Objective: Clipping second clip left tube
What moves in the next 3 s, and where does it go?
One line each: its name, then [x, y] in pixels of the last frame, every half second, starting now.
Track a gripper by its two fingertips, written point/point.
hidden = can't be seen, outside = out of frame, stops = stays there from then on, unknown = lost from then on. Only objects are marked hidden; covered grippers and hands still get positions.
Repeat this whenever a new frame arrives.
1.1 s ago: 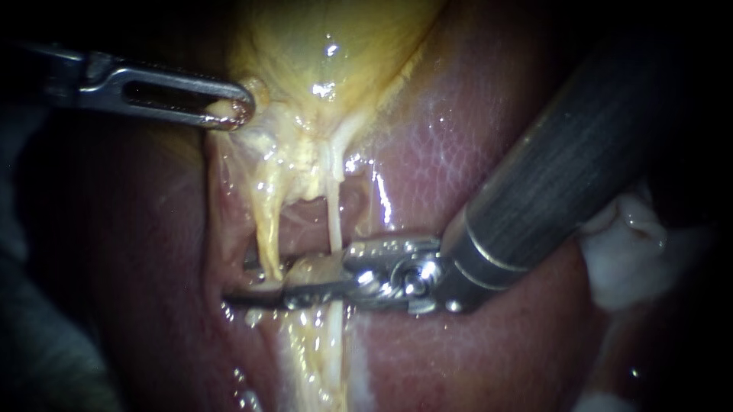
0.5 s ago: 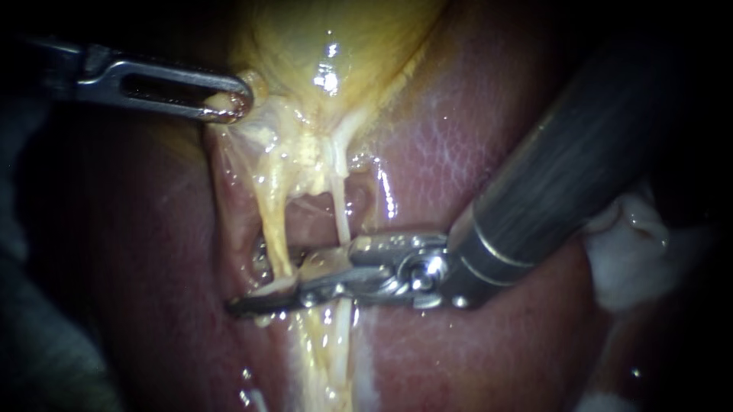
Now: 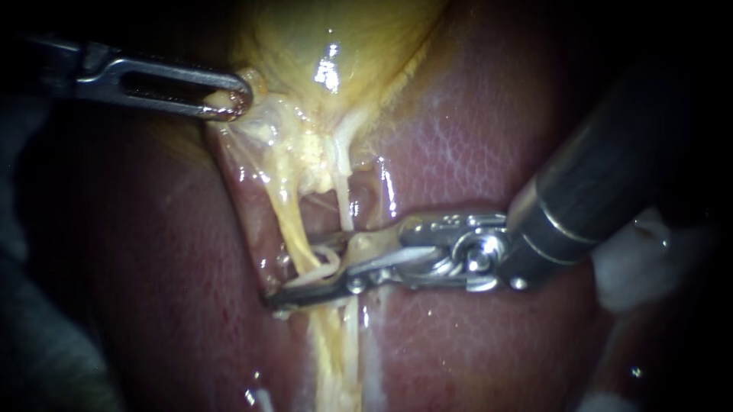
white surgical clip: [307, 269] [317, 276] [308, 281] [293, 290] [278, 298] [278, 311] [282, 325]
yellowish tissue duct: [307, 271] [304, 274] [296, 276] [288, 278] [280, 280] stops
right gripper: [266, 301]/[282, 251] [275, 315]/[283, 265] [267, 319]/[271, 271] [252, 327]/[254, 280] [237, 335]/[236, 289] [228, 327]/[228, 294] [221, 315]/[223, 299]

